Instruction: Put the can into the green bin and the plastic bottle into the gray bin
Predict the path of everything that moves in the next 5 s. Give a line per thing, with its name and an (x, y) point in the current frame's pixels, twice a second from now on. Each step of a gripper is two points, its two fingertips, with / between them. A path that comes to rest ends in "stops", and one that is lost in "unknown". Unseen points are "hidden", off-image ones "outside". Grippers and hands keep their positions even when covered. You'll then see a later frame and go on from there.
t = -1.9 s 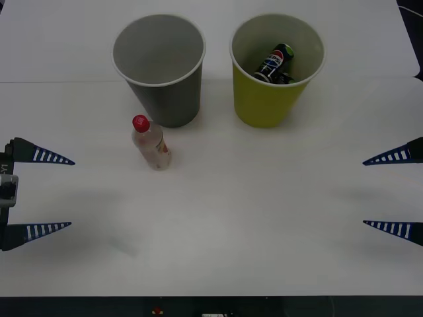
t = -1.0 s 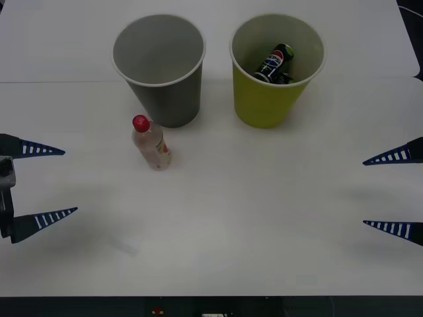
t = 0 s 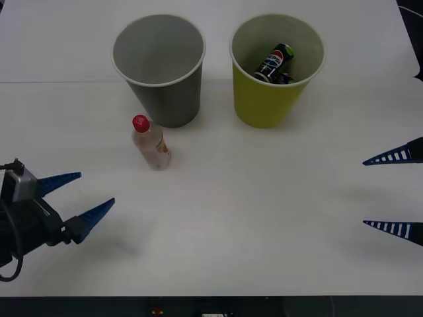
plastic bottle with red cap: (151, 143) (151, 143) (151, 143) (151, 143) (151, 143) (151, 143) (150, 143) (152, 143) (142, 145) (121, 135) (97, 119)
robot's left gripper: (109, 201)/(78, 176) (123, 194)/(91, 174) (142, 174)/(114, 156) (157, 167)/(129, 149) (169, 157)/(140, 139) (171, 150)/(142, 133) (163, 144)/(151, 136) (162, 142)/(156, 138) (156, 148)/(149, 143) (138, 143)/(133, 138) (112, 129)/(108, 124)

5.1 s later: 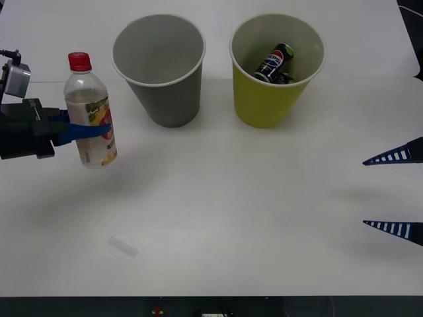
plastic bottle with red cap: (91, 115) (73, 82) (70, 41) (99, 14) (138, 11) (156, 18) (164, 30) (169, 46) (173, 62) (164, 73) (161, 75)
robot's left gripper: (105, 123)/(101, 118) (86, 94)/(81, 89) (81, 47)/(74, 42) (112, 17)/(104, 12) (145, 19)/(137, 14) (161, 24)/(153, 19) (176, 30)/(146, 10) (155, 38)/(128, 12) (116, 82)/(99, 44) (76, 146)/(72, 97) (49, 197)/(53, 141)

